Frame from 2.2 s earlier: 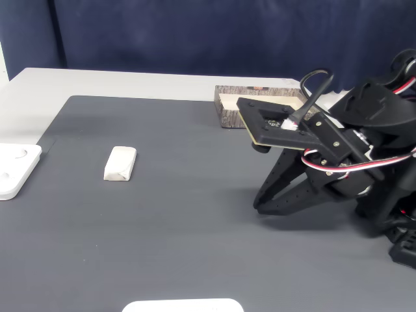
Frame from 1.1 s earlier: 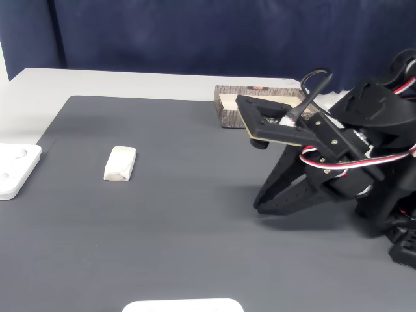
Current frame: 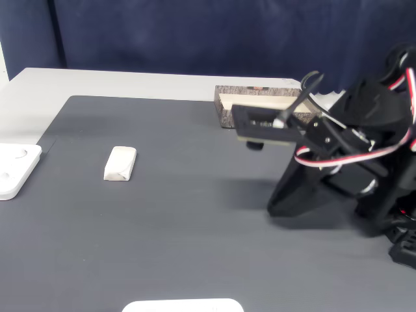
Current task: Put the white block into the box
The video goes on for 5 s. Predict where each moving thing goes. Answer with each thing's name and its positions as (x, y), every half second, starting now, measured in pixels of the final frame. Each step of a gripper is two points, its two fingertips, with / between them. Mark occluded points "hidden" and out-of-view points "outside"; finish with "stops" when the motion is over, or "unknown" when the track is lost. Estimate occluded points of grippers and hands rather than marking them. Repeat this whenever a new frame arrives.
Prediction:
gripper: (288, 224)/(288, 224) (273, 188)/(273, 188) (218, 156)/(218, 156) (174, 142)/(173, 142) (146, 134)/(146, 134) (126, 148)/(125, 148) (129, 157)/(129, 157) (126, 158)/(126, 158) (125, 162)/(125, 162) (120, 160)/(120, 160) (119, 161)/(118, 161)

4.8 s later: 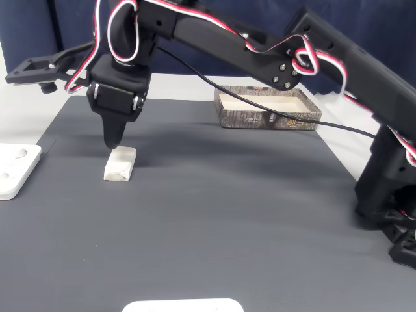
gripper: (120, 161)/(120, 160) (115, 162)/(115, 162) (112, 160)/(112, 160) (113, 153)/(113, 153) (119, 158)/(120, 157) (120, 157)/(128, 152) (120, 156)/(146, 141) (107, 150)/(134, 135) (105, 152)/(129, 138) (106, 162)/(130, 147) (108, 166)/(131, 150)

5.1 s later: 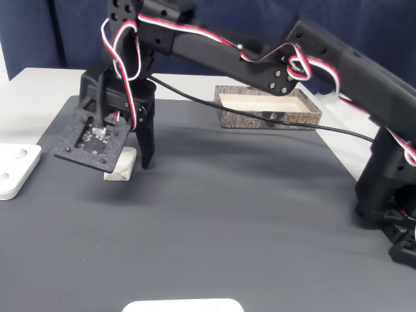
white block: (120, 163) (120, 163) (120, 163) (119, 163) (117, 163) (117, 163) (118, 160) (118, 138) (140, 126) (176, 104) (211, 82)
gripper: (108, 168)/(131, 152) (108, 170)/(131, 154) (107, 172)/(126, 160) (113, 177)/(127, 168) (115, 180)/(125, 172) (116, 180)/(125, 172) (119, 176)/(127, 168) (116, 146)/(122, 138) (149, 135)/(147, 126) (172, 112)/(167, 104) (216, 88)/(214, 82)

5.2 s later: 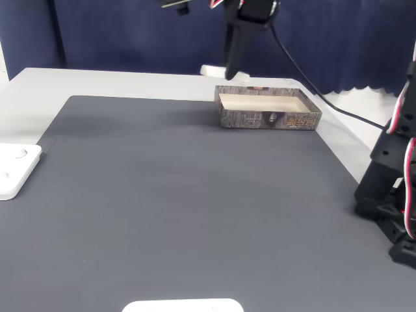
white block: (225, 73) (258, 72) (272, 92) (268, 101) (260, 99) (258, 104) (255, 109) stops
gripper: (227, 77)/(228, 71) (258, 61)/(264, 58) (269, 92)/(277, 91) (260, 95)/(268, 94) (253, 93)/(260, 92) (251, 99)/(258, 97) (249, 102)/(263, 98) (240, 78)/(260, 73) (245, 71)/(253, 66) (248, 83)/(248, 83) (255, 120)/(254, 120)

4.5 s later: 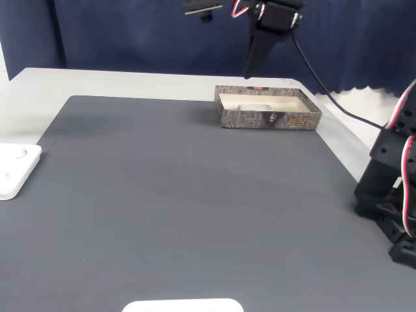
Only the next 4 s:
gripper: (248, 83)/(248, 83) (255, 120)/(254, 120) (261, 164)/(261, 164) (275, 204)/(274, 203) (275, 219)/(275, 219) (274, 224)/(274, 224) (290, 232)/(290, 232) stops

